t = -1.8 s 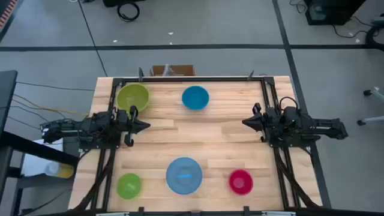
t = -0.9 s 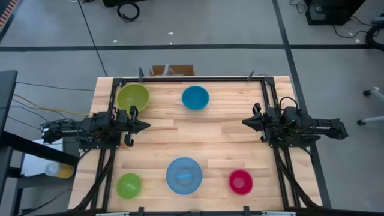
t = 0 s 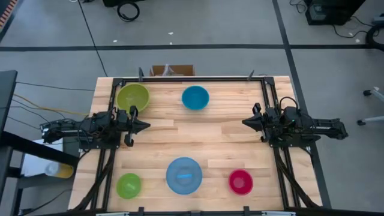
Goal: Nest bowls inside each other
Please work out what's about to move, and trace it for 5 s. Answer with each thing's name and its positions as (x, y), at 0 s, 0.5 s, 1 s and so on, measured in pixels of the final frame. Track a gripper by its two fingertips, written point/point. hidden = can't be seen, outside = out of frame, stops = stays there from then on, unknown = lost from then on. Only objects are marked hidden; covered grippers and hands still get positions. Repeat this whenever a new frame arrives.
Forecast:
light blue translucent bowl: (184, 176) (184, 176) (184, 176) (184, 176) (184, 176) (184, 176) (184, 175) (184, 171) (184, 167) (184, 159) (187, 138)
robot's left gripper: (150, 126)/(150, 126) (149, 124)/(149, 124) (146, 116)/(146, 116) (143, 104)/(143, 104) (145, 103)/(145, 103) (154, 108)/(155, 109) (160, 114)/(162, 120) (162, 121)/(165, 127) (163, 122)/(165, 127) (164, 120)/(166, 126) (167, 118)/(170, 123)
robot's right gripper: (243, 122)/(242, 121) (243, 122)/(242, 121) (243, 122)/(243, 121) (249, 101)/(249, 101) (238, 105)/(238, 105) (216, 118)/(216, 118) (204, 132)/(204, 131) (194, 160)/(196, 154) (191, 163)/(193, 160) (189, 147)/(189, 147) (195, 119)/(195, 119)

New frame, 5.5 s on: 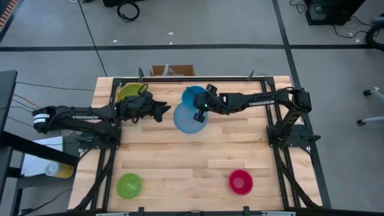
light blue translucent bowl: (190, 118) (190, 101) (187, 93) (163, 86) (147, 93) (136, 99) stops
robot's left gripper: (167, 102)/(171, 106) (172, 88)/(177, 93) (172, 81)/(174, 82) (149, 80)/(149, 80) (120, 89)/(120, 89) (119, 97)/(122, 96) (122, 96)/(129, 95) (139, 89)/(145, 89) (151, 90)/(157, 91) (155, 92)/(160, 95) (172, 89)/(177, 92)
robot's right gripper: (195, 100)/(195, 100) (195, 82)/(195, 81) (193, 80)/(194, 79) (195, 74)/(199, 71) (199, 71)/(203, 69) (199, 74)/(202, 72) (203, 77)/(207, 74) (202, 86)/(206, 84) (203, 96)/(207, 94) (202, 96)/(203, 96) (197, 88)/(197, 88)

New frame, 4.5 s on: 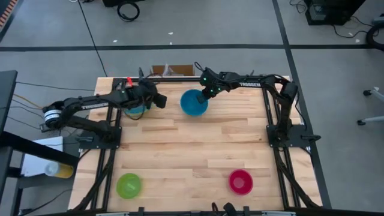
teal bowl: (194, 103) (189, 98) (184, 97) (178, 98) (162, 99) (145, 99) (136, 99) stops
robot's left gripper: (155, 92)/(160, 95) (172, 89)/(177, 92) (172, 87)/(177, 90) (176, 90)/(176, 90) (160, 94)/(160, 95) (128, 96)/(129, 96) (121, 98)/(127, 98) (131, 92)/(138, 94) (168, 96)/(171, 100) (173, 115)/(175, 120) (135, 149)/(135, 156)
robot's right gripper: (202, 96)/(203, 96) (197, 88)/(197, 88) (192, 92)/(192, 92) (192, 91)/(192, 91) (194, 85)/(196, 83) (198, 84)/(201, 81) (201, 85)/(204, 83) (201, 96)/(204, 94) (210, 128)/(213, 126) (224, 167)/(227, 163) (211, 162)/(214, 159)

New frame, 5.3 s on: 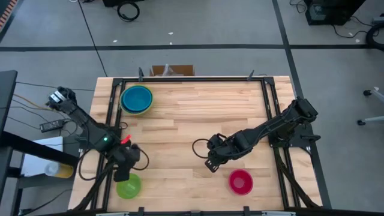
small green bowl: (129, 186) (129, 186) (129, 186) (129, 186) (129, 186) (129, 186) (135, 178) (157, 159) (159, 158) (159, 155) (158, 152)
robot's left gripper: (130, 162)/(130, 170) (130, 164)/(131, 171) (132, 165)/(132, 172) (132, 163)/(134, 170) (127, 167)/(129, 173) (127, 171)/(128, 177) (136, 164)/(137, 167) (151, 148)/(152, 150) (146, 140)/(148, 143) stops
robot's right gripper: (212, 159)/(215, 156) (213, 161)/(216, 157) (199, 157)/(203, 153) (172, 152)/(175, 149) (149, 156)/(151, 153) (142, 162)/(144, 158) (163, 153)/(166, 149) (167, 149)/(171, 145) (165, 154)/(168, 151) (165, 148)/(165, 148) (164, 149)/(166, 146)

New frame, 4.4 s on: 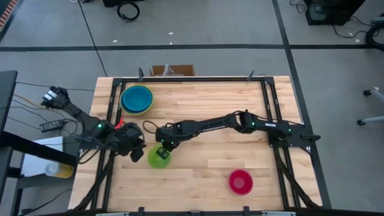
small green bowl: (159, 156) (159, 153) (158, 149) (154, 137) (154, 112) (144, 96) (139, 97) stops
robot's left gripper: (145, 142)/(147, 145) (144, 142)/(146, 145) (144, 142)/(146, 145) (146, 131)/(149, 134) (150, 114)/(150, 114) (133, 94)/(133, 94) (132, 99)/(133, 99) (129, 99)/(133, 99) (127, 89)/(134, 90) (141, 91)/(145, 94) (151, 101)/(154, 106)
robot's right gripper: (165, 149)/(165, 149) (164, 148)/(166, 146) (165, 146)/(165, 146) (160, 128)/(160, 128) (161, 112)/(162, 110) (173, 79)/(176, 74) (178, 77)/(181, 73) (180, 77)/(183, 73) (186, 90)/(188, 87) (186, 115)/(189, 111) (196, 143)/(199, 139)

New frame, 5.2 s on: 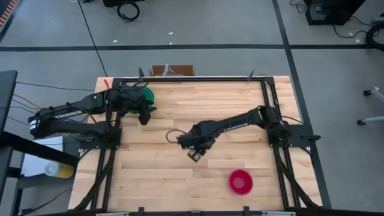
pink bowl: (241, 182) (241, 182) (241, 182) (242, 181) (244, 179) (237, 178) (204, 135) (199, 120) (194, 105) (186, 99) (158, 98)
robot's left gripper: (154, 103)/(156, 108) (162, 107)/(165, 112) (168, 120)/(169, 126) (170, 125)/(172, 131) (170, 125)/(172, 131) (169, 124)/(171, 129) (169, 116)/(172, 120) (176, 101)/(180, 104) (181, 94)/(186, 96) (181, 94)/(182, 95) (153, 88)/(153, 88)
robot's right gripper: (202, 151)/(206, 147) (219, 150)/(223, 146) (242, 169)/(247, 165) (246, 178)/(251, 175) (249, 173)/(254, 170) (244, 173)/(246, 172) (213, 133)/(213, 132) (204, 99)/(205, 98) (200, 95)/(200, 95) (195, 97)/(195, 96) (196, 100)/(200, 97)

